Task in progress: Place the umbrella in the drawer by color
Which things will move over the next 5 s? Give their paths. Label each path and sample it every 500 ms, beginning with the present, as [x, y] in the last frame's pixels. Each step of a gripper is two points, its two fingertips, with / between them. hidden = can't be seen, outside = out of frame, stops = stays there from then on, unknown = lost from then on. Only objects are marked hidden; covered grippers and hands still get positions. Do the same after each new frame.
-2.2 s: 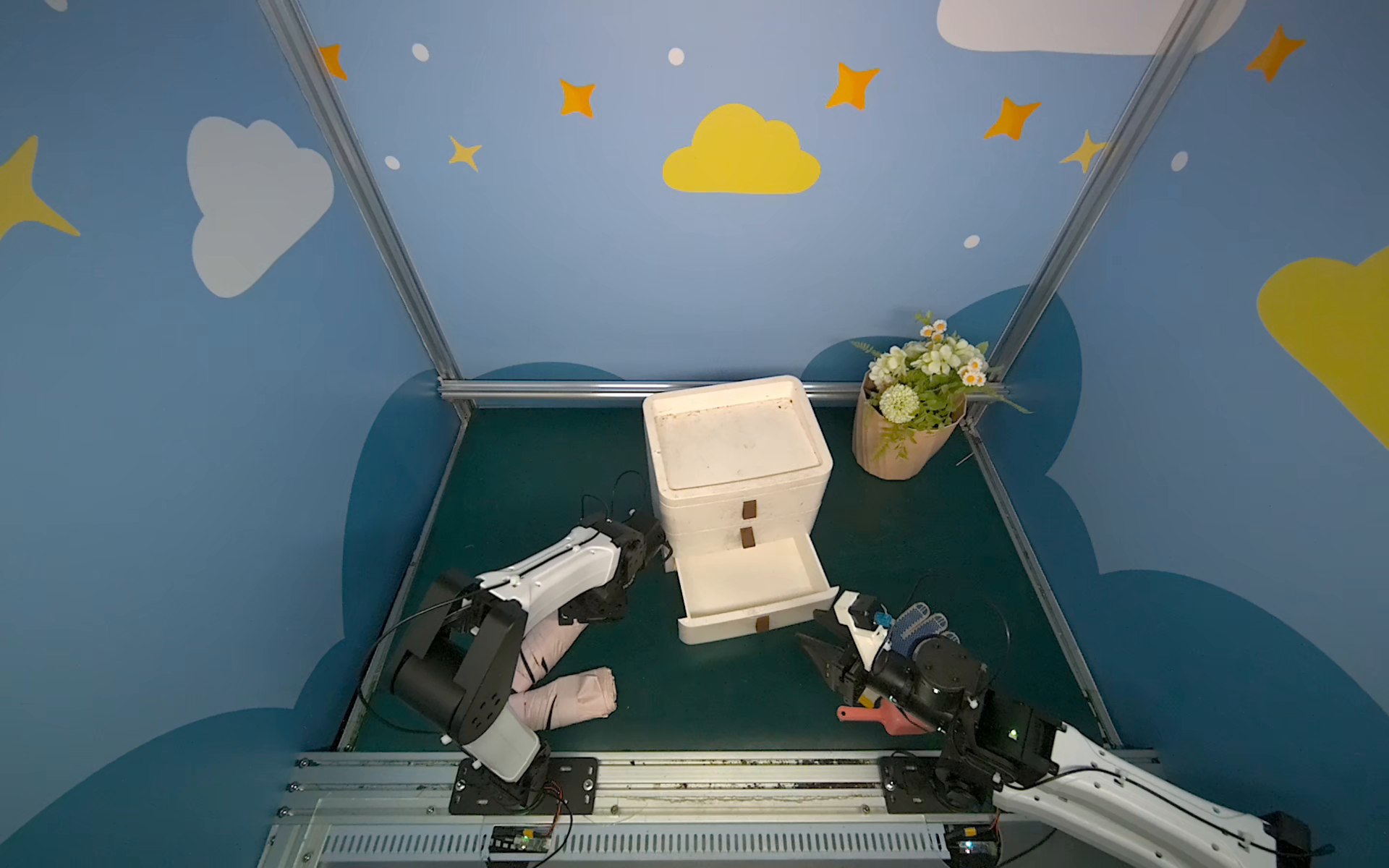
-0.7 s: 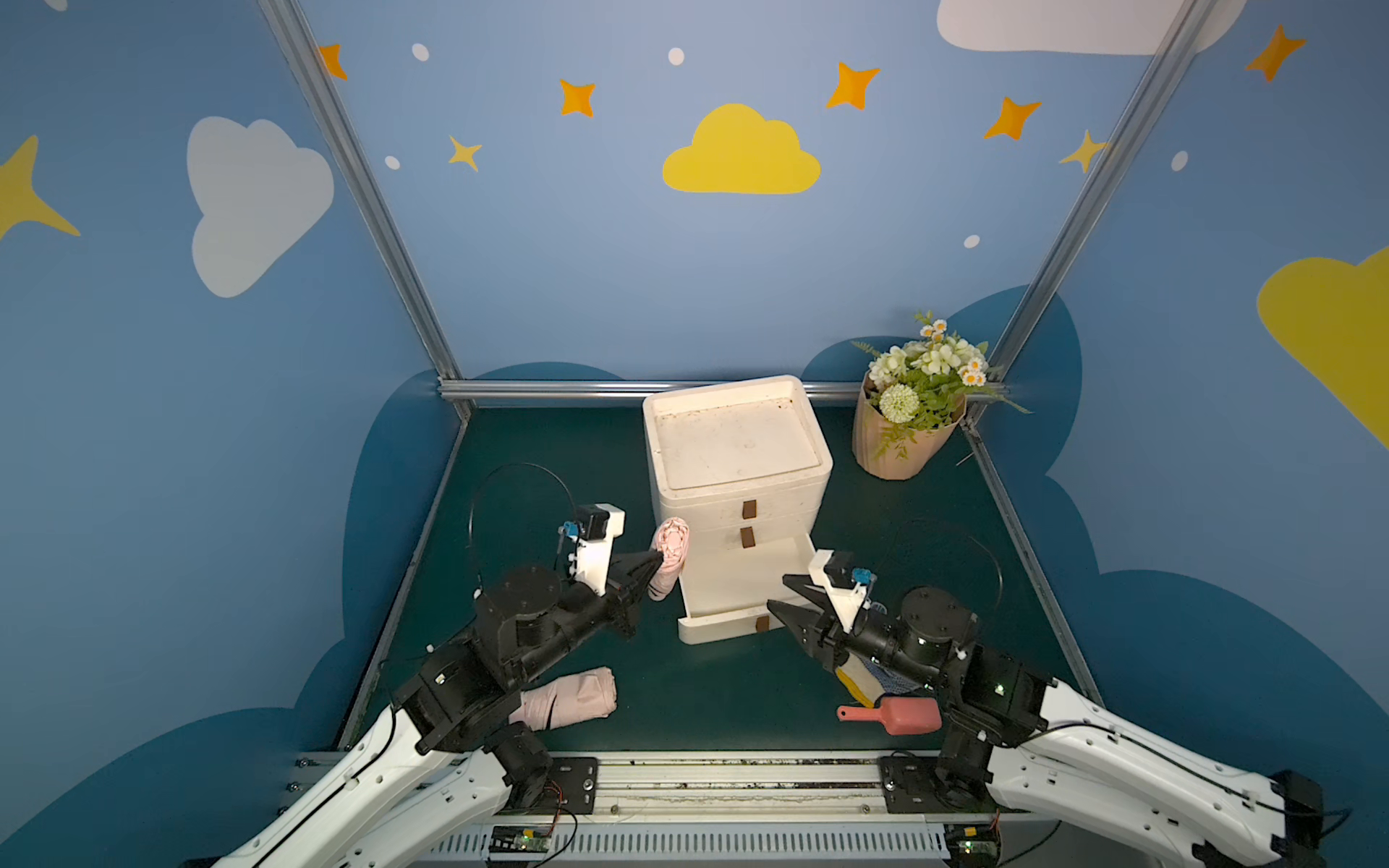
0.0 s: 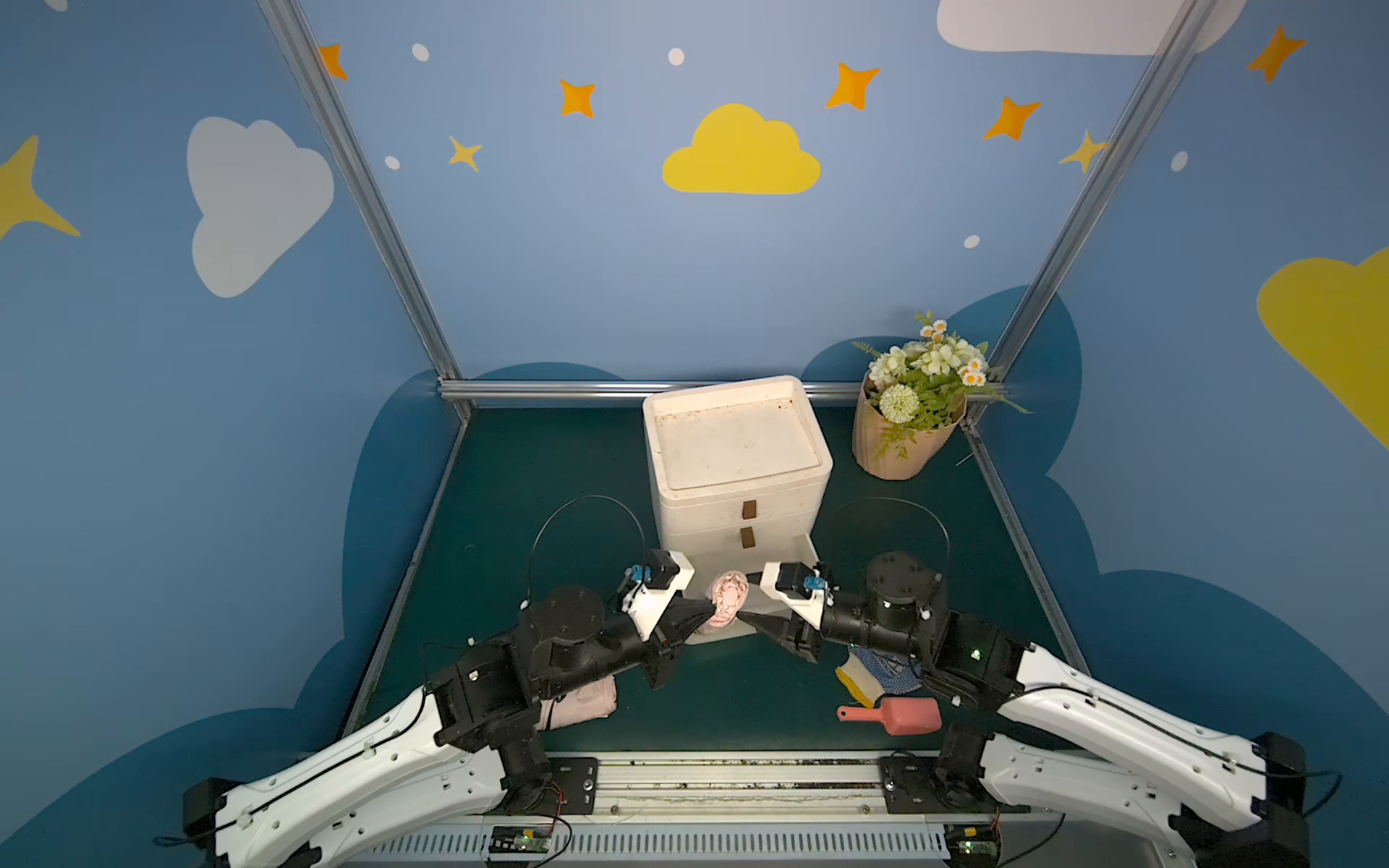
pink folded umbrella: [725, 599] [723, 616] [723, 610] [739, 592] [756, 574] [747, 574] [728, 582] [736, 590] stops
left gripper: [716, 608]/[703, 599] [716, 621]/[703, 610] [727, 616]/[710, 590] [699, 596]/[668, 574] [671, 575]/[626, 559] [666, 568]/[616, 552] [670, 566]/[620, 551] [659, 572]/[612, 558] [640, 652]/[604, 623] [585, 709]/[580, 671] [588, 685]/[582, 658]
right gripper: [736, 614]/[749, 577] [738, 612]/[740, 599] [744, 603]/[749, 595] [758, 587]/[763, 576] [772, 570]/[777, 557] [770, 571]/[775, 557] [761, 580]/[767, 565] [775, 595]/[784, 575] [771, 597]/[791, 577] [783, 620]/[801, 597] [779, 618]/[796, 594]

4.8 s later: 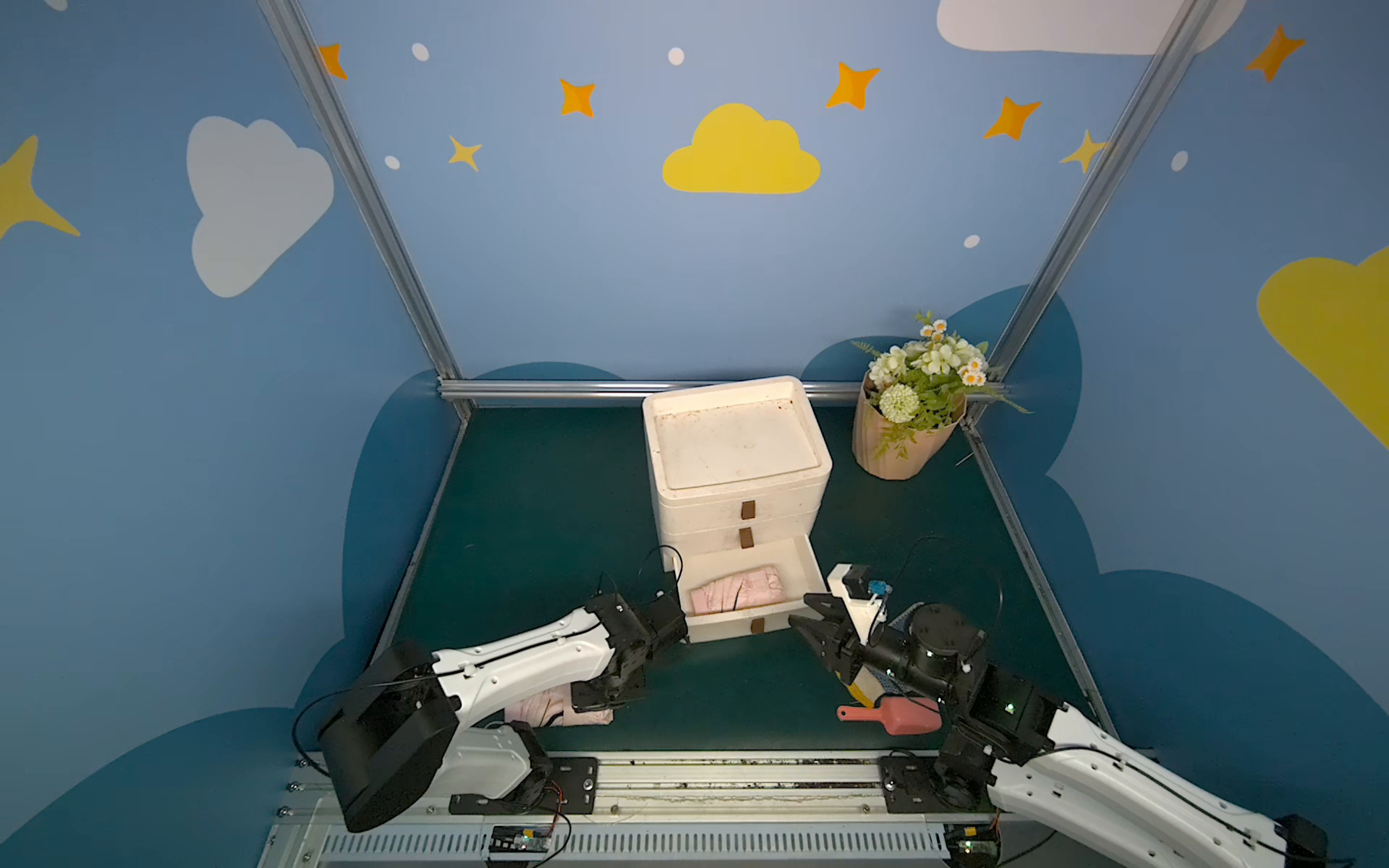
pink folded umbrella: [558, 705] [604, 623] [642, 566] [660, 553] [666, 551] [670, 549] [693, 544] [756, 548] [757, 560] [740, 563] [745, 560]
left gripper: [575, 712]/[573, 681] [613, 632]/[600, 612] [645, 580]/[625, 567] [662, 573]/[640, 560] [672, 569]/[648, 558] [680, 561]/[642, 547] [673, 560]/[628, 550] [665, 570]/[615, 567] stops
right gripper: [788, 618]/[805, 595] [761, 618]/[777, 592] [720, 614]/[734, 584] [671, 616]/[690, 579] [673, 592]/[690, 569] [678, 580]/[696, 561] [711, 574]/[726, 556] [772, 576]/[787, 561] [769, 582]/[785, 567] [746, 582]/[762, 567] [765, 578]/[781, 560]

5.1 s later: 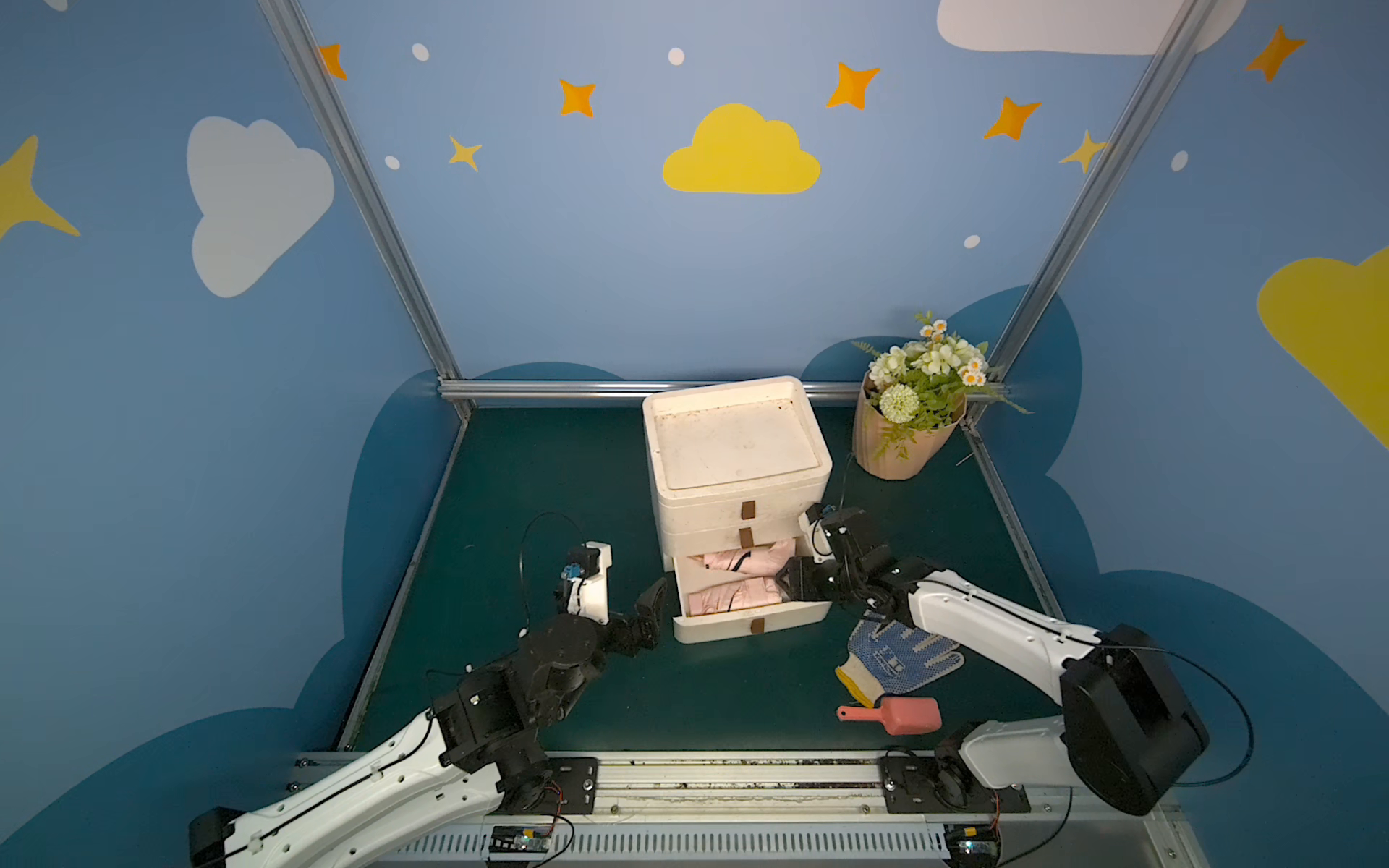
pink folded umbrella: [734, 595] [734, 595] [734, 595] [734, 595] [733, 595] [728, 590] [722, 574] [721, 562] [721, 562] hidden hidden
white drawer with brown tab: [747, 590] [747, 590] [747, 590] [747, 590] [745, 592] [739, 586] [734, 565] [736, 549] [735, 548] [734, 545] [729, 538]
left gripper: [664, 577]/[612, 571] [668, 568]/[617, 562] [670, 511]/[624, 504] [672, 455]/[630, 450] [679, 438]/[642, 436] [683, 438]/[651, 436] [688, 441]/[655, 438] [692, 447]/[657, 443] [689, 450]/[654, 446] [681, 456]/[647, 451] [673, 464]/[638, 460]
right gripper: [775, 577]/[790, 558] [769, 574]/[792, 554] [784, 620]/[801, 602] [779, 645]/[793, 631] [768, 643]/[781, 632] [755, 625]/[768, 617] [739, 596]/[752, 591] [729, 565]/[742, 562] [728, 583]/[742, 577] [736, 579]/[749, 575] [725, 573]/[738, 569]

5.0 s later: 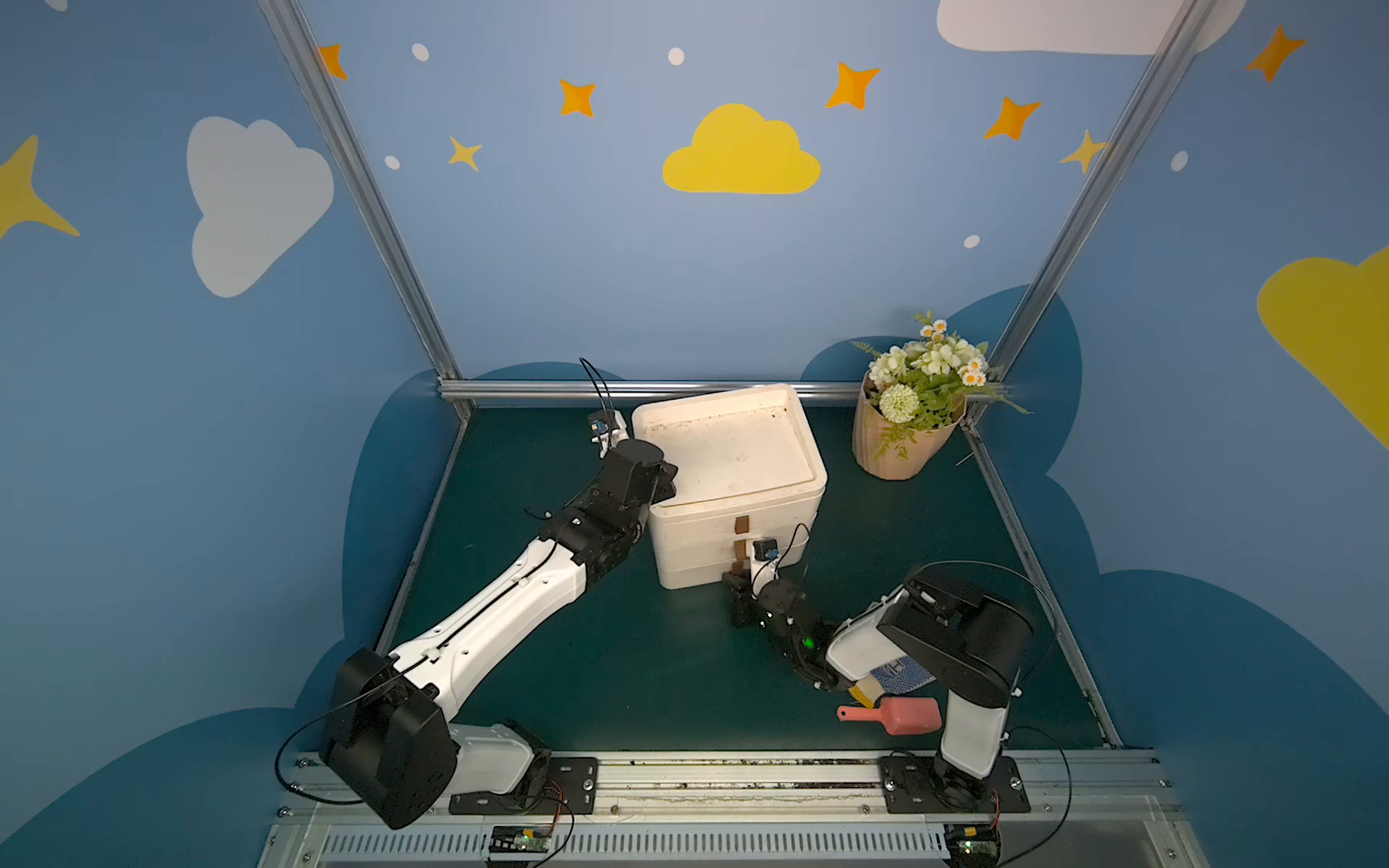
white drawer cabinet: [731, 484] [734, 486] [728, 510] [722, 526] stops
white drawer with brown tab: [729, 538] [731, 538] [726, 562] [718, 579] stops
left gripper: [673, 464]/[638, 460] [673, 464]/[638, 460] [658, 479]/[625, 475] [646, 500]/[609, 491] [624, 530]/[576, 522] [593, 564]/[538, 561] [582, 575]/[526, 575] [574, 569]/[520, 575] [559, 570]/[510, 584] [584, 562]/[529, 566] [608, 566]/[553, 556]
right gripper: [725, 573]/[738, 569] [712, 575]/[727, 569] [743, 602]/[761, 588] [837, 580]/[866, 570] [870, 565]/[909, 562] [869, 553]/[913, 550] [877, 546]/[921, 542] [882, 531]/[926, 528] stops

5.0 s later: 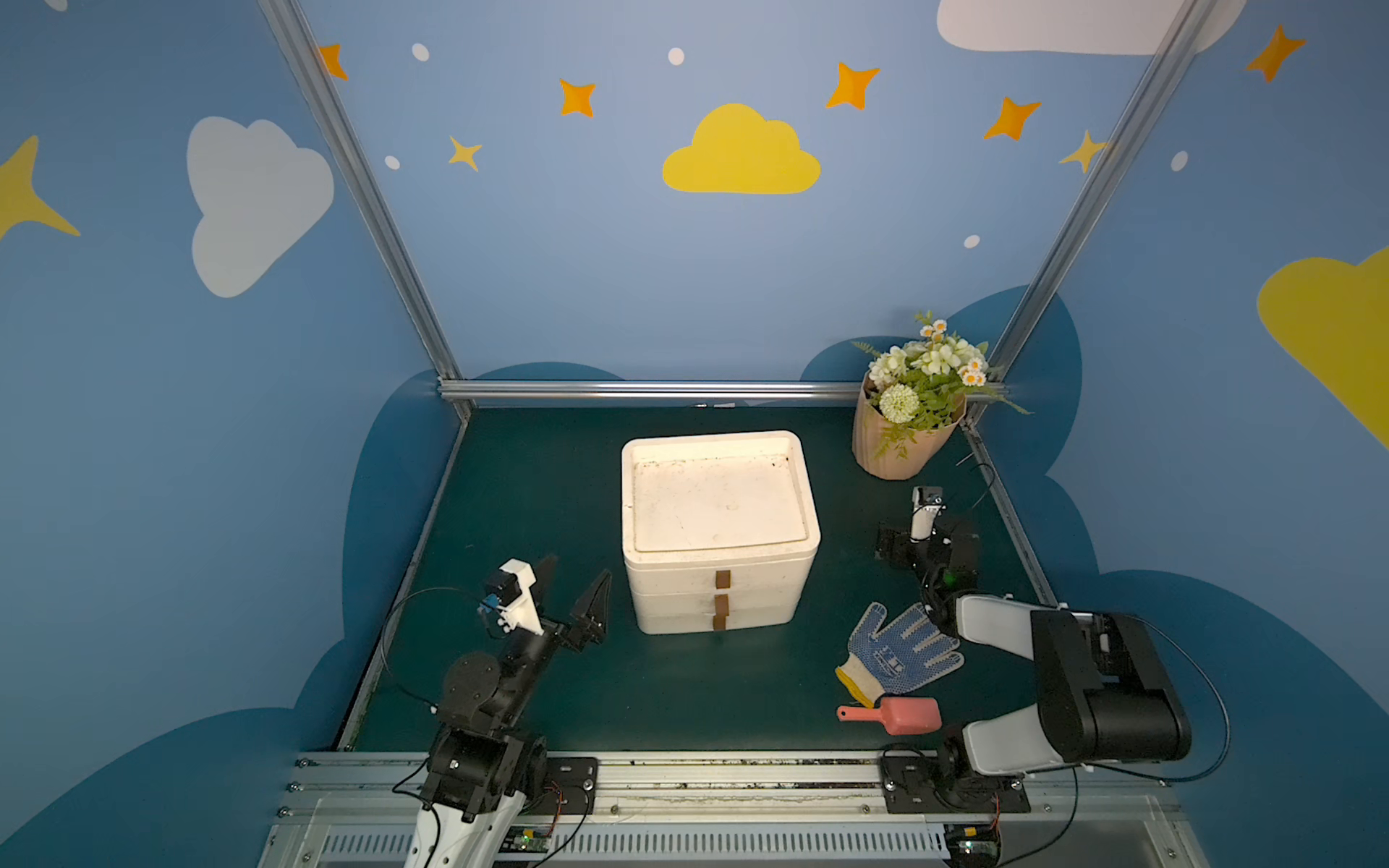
left gripper: [608, 566]/[553, 556] [619, 577]/[566, 556] [619, 577]/[566, 556] [619, 577]/[566, 556] [619, 577]/[566, 556] [616, 575]/[564, 553] [590, 527]/[545, 525] stops

